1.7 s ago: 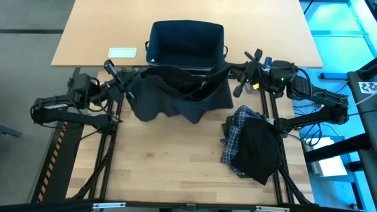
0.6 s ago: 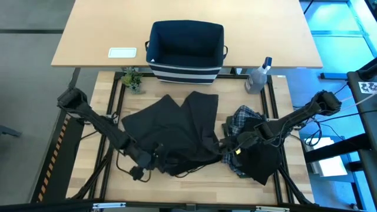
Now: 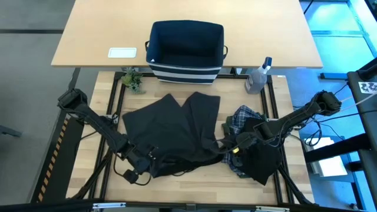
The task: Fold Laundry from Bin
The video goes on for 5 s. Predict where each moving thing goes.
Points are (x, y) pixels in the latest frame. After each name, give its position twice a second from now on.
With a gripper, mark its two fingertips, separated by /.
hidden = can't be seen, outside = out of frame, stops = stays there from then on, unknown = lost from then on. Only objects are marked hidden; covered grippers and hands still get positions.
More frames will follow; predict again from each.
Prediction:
robot's left gripper: (154, 167)/(150, 172) (146, 172)/(143, 177) (148, 173)/(145, 179) (151, 174)/(148, 179) (152, 173)/(147, 183) (144, 167)/(139, 176) (157, 154)/(157, 164) (158, 164)/(157, 173) (152, 155)/(151, 165) (166, 149)/(167, 159) (165, 152)/(165, 162)
robot's right gripper: (218, 152)/(218, 152) (219, 154)/(219, 153) (216, 160)/(215, 154) (209, 159)/(207, 151) (203, 153)/(202, 146) (201, 146)/(201, 139) (200, 141)/(201, 134) (203, 126)/(206, 120) (208, 115)/(209, 114) (206, 117)/(206, 117) (204, 118)/(204, 118)

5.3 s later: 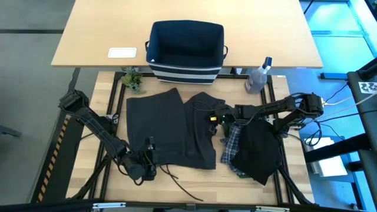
dark grey shorts: (171, 130) (171, 130) (171, 130) (171, 130) (170, 132) (168, 135) stops
robot's left gripper: (165, 152)/(165, 162) (170, 151)/(171, 161) (180, 149)/(181, 158) (184, 157)/(184, 166) (171, 169)/(170, 178) (171, 162)/(169, 172) (176, 155)/(175, 165) (177, 162)/(176, 172) (178, 158)/(177, 168) (178, 154)/(178, 164) (177, 155)/(179, 165)
robot's right gripper: (203, 119)/(203, 118) (203, 118)/(203, 118) (203, 118)/(203, 118) (207, 116)/(207, 116) (213, 113)/(213, 112) (213, 113)/(213, 112) (203, 131)/(203, 131) (201, 164)/(201, 164) (201, 185)/(195, 177) (198, 184)/(192, 179) (194, 181)/(190, 177)

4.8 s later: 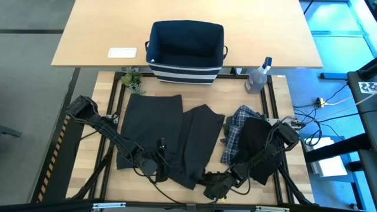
dark grey shorts: (167, 138) (166, 136) (164, 133) (163, 130) stops
robot's left gripper: (178, 154)/(178, 164) (177, 156)/(178, 166) (181, 163)/(181, 174) (178, 159)/(179, 170) (178, 156)/(180, 165) (177, 154)/(179, 164) (173, 153)/(174, 162) (176, 157)/(177, 166) (179, 161)/(180, 170) (180, 157)/(181, 166) (177, 153)/(180, 161)
robot's right gripper: (195, 182)/(190, 177) (192, 179)/(191, 178) (186, 168)/(186, 168) (181, 156)/(181, 156) (182, 155)/(182, 155) (182, 156)/(182, 156) (182, 156)/(182, 156) (182, 154)/(182, 154) (178, 151)/(178, 151) stops

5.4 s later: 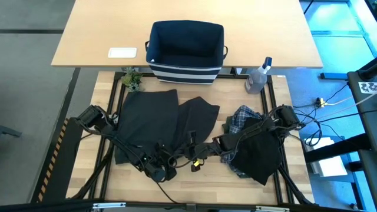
dark grey shorts: (163, 127) (163, 127) (163, 127) (164, 127) (164, 127) (166, 129) (166, 132) (165, 134) (163, 137) (164, 136) (170, 136)
robot's left gripper: (177, 154)/(179, 158) (178, 156)/(178, 157) (179, 160)/(179, 161) (182, 159)/(182, 160) (182, 158)/(182, 159) (182, 161)/(182, 162) (179, 166)/(179, 166) (175, 168)/(175, 168) (171, 171)/(171, 171) (173, 169)/(173, 169) (184, 167)/(184, 167)
robot's right gripper: (178, 152)/(178, 152) (180, 152)/(180, 152) (180, 154)/(180, 154) (180, 154)/(180, 153) (182, 151)/(182, 151) (193, 148)/(193, 148) (212, 149)/(210, 140) (214, 141)/(213, 132) (213, 132)/(213, 132) (215, 122)/(215, 122) (214, 117)/(214, 117)

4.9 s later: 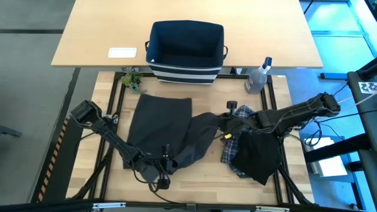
dark grey shorts: (169, 134) (175, 141) (167, 139) (161, 140) (157, 140) (154, 139) (156, 141) (160, 144) (165, 146) (170, 147) (174, 151)
robot's left gripper: (181, 166)/(181, 167) (190, 177)/(190, 177) (171, 178)/(171, 178) (169, 176)/(169, 176) (158, 175)/(159, 176) (153, 169)/(153, 169) (153, 171)/(153, 172) (158, 180)/(158, 180) (152, 168)/(152, 169) (148, 161)/(148, 161) (150, 162)/(150, 162)
robot's right gripper: (216, 116)/(216, 116) (207, 116)/(207, 116) (198, 107)/(198, 107) (179, 110)/(179, 110) (165, 105)/(165, 105) (159, 112)/(159, 112) (165, 114)/(165, 114) (179, 121)/(179, 121) (193, 135)/(193, 135) (201, 147)/(201, 147) (201, 159)/(201, 159)

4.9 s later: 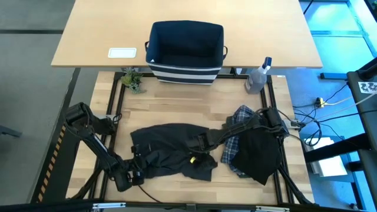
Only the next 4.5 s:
dark grey shorts: (174, 151) (174, 151) (175, 146) (176, 141) (175, 136) (172, 131) (173, 128) (173, 124) (171, 121) (171, 118)
robot's left gripper: (151, 162)/(151, 163) (146, 157)/(146, 157) (149, 161)/(149, 161) (147, 157)/(147, 157) (147, 147)/(147, 147) (147, 144)/(148, 146) (146, 137)/(147, 143) (145, 122)/(147, 128) (146, 117)/(149, 123) (141, 104)/(146, 108)
robot's right gripper: (201, 158)/(201, 158) (201, 159)/(201, 159) (200, 152)/(200, 152) (196, 131)/(196, 131) (195, 108)/(195, 108) (193, 106)/(193, 106) (193, 106)/(193, 106) (193, 107)/(193, 107) (194, 107)/(194, 107) (196, 106)/(196, 106)

